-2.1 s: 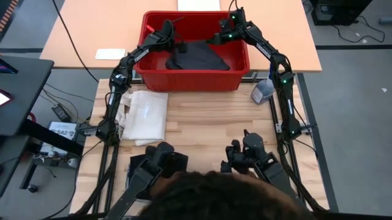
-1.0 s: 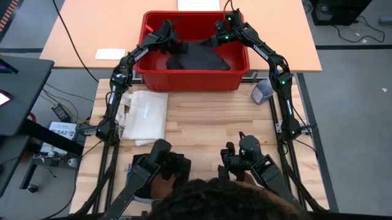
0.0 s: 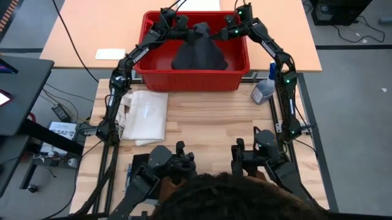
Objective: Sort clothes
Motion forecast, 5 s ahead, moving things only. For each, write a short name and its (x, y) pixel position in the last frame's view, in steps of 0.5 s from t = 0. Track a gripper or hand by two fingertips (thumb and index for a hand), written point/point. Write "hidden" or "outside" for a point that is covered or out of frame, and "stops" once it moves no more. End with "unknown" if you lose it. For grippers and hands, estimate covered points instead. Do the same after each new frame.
dark gray folded garment: (200, 50) (200, 46) (200, 42) (199, 32) (196, 32) (198, 35) (198, 39) (185, 50) (174, 73) (169, 105) (169, 149)
hand on the left: (186, 179)/(178, 169) (191, 181)/(184, 170) (196, 182)/(189, 170) (193, 188)/(186, 174) (185, 190)/(178, 176) (177, 192)/(171, 179) (167, 198)/(162, 185) (156, 207)/(151, 196) outside outside outside
hand on the right: (242, 172)/(249, 161) (232, 186)/(241, 173) (222, 199)/(232, 185) (224, 193)/(237, 179) (231, 190)/(242, 178) (237, 201)/(247, 189) (241, 213)/(251, 199) outside outside outside outside
robot's left gripper: (202, 34)/(203, 34) (205, 16)/(205, 16) (206, 16)/(206, 16) (203, 4)/(203, 4) (200, 1)/(200, 1) (196, 6)/(196, 7) (195, 9)/(195, 10) (186, 14)/(186, 15) (174, 29)/(174, 30) (160, 63)/(160, 65) (147, 107)/(146, 108)
robot's right gripper: (210, 36)/(211, 36) (211, 34)/(214, 28) (201, 44)/(209, 33) (205, 40)/(215, 32) (206, 36)/(209, 33) (209, 42)/(210, 41) (209, 40)/(209, 39) (195, 56)/(195, 55) (182, 78)/(182, 77) (179, 114)/(179, 113) (182, 152)/(182, 151)

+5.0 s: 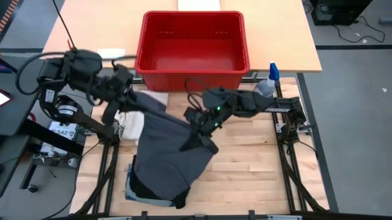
dark gray folded garment: (169, 149) (146, 154) (136, 162) (143, 170) (149, 174) (155, 178) (158, 179) (159, 178) (162, 176) stops
robot's left gripper: (147, 107)/(146, 108) (134, 127)/(133, 129) (138, 119)/(137, 121) (140, 131)/(140, 132) (154, 140)/(153, 141) (160, 144)/(159, 145) (165, 143)/(164, 146) (165, 134)/(162, 148) (157, 146)/(151, 159) (157, 174)/(153, 184) (158, 175)/(156, 184)
robot's right gripper: (182, 152)/(182, 151) (156, 176)/(156, 176) (134, 174)/(134, 173) (138, 178)/(138, 177) (154, 190)/(155, 189) (167, 191)/(171, 188) (178, 185)/(187, 180) (183, 188)/(193, 183) (202, 170)/(212, 164) (187, 160)/(195, 152) (175, 158)/(182, 149)

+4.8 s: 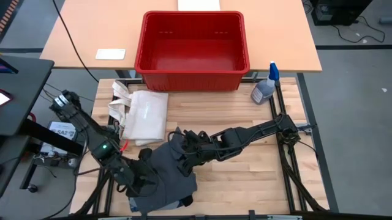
robot's left gripper: (158, 174)/(155, 184) (156, 175)/(154, 184) (155, 175)/(153, 184) (156, 180)/(153, 190) (146, 182)/(143, 191) (144, 182)/(142, 190) (140, 190)/(137, 199) (133, 177)/(131, 186) (138, 173)/(136, 182) (137, 177)/(136, 186) (140, 176)/(138, 185)
robot's right gripper: (177, 158)/(184, 149) (174, 158)/(181, 150) (165, 157)/(172, 148) (162, 157)/(168, 148) (159, 160)/(165, 150) (160, 156)/(167, 146) (173, 162)/(178, 152) (166, 160)/(172, 151) (169, 177)/(172, 166) (183, 178)/(186, 168) (183, 162)/(188, 151)

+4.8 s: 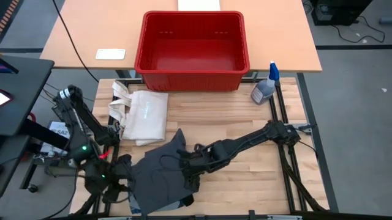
robot's left gripper: (135, 183)/(132, 192) (149, 166)/(149, 175) (166, 151)/(168, 157) (167, 153)/(168, 159) (170, 161)/(171, 169) (169, 171)/(171, 179) (167, 174)/(168, 181) (163, 174)/(163, 182) (156, 176)/(156, 184) (151, 180)/(151, 188) (149, 182)/(148, 191)
robot's right gripper: (186, 176)/(189, 166) (192, 162)/(197, 152) (204, 165)/(206, 154) (209, 159)/(213, 148) (208, 173)/(209, 164) (195, 182)/(195, 172) (177, 176)/(176, 166) (192, 173)/(193, 165) (191, 164)/(195, 158) (197, 178)/(200, 171) (200, 187)/(202, 179)

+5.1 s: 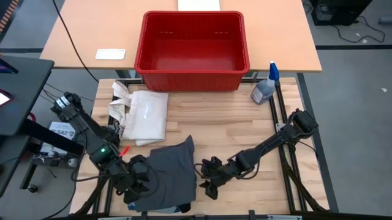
dark gray folded garment: (165, 176) (162, 177) (159, 175) (159, 175) (160, 175) (161, 176) (160, 176) (157, 174) stops
robot's left gripper: (149, 182)/(148, 190) (155, 178)/(155, 187) (158, 178)/(158, 187) (159, 178)/(160, 187) (157, 182)/(157, 191) (155, 185)/(155, 193) (159, 182)/(159, 189) (158, 182)/(159, 189) (158, 185)/(159, 193) (156, 193)/(157, 202) (167, 199)/(170, 205)
robot's right gripper: (199, 186)/(201, 178) (188, 185)/(189, 177) (178, 182)/(179, 174) (176, 180)/(177, 172) (177, 181)/(177, 173) (186, 184)/(187, 176) (195, 189)/(195, 181) (176, 189)/(176, 181) (170, 184)/(170, 176) (178, 191)/(178, 183) (180, 194)/(179, 186)

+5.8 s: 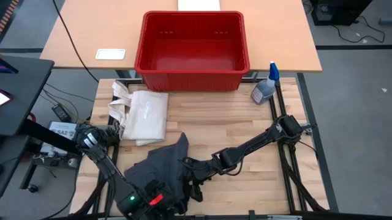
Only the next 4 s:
dark gray folded garment: (157, 174) (159, 172) (159, 172) (162, 171) (164, 170) (166, 170) (166, 169) (165, 162) (174, 119)
robot's left gripper: (172, 197)/(178, 207) (176, 185)/(185, 198) (178, 184)/(183, 189) (171, 191)/(173, 196) (159, 196)/(160, 201) (168, 194)/(168, 199) (182, 188)/(182, 193) (190, 177)/(190, 183) (195, 127)/(195, 132)
robot's right gripper: (180, 193)/(180, 185) (179, 194)/(179, 186) (179, 195)/(178, 187) (185, 199)/(184, 192) (183, 198)/(182, 190) (174, 196)/(174, 188) (162, 181)/(162, 173) (161, 174)/(162, 166) (168, 123)/(169, 116)

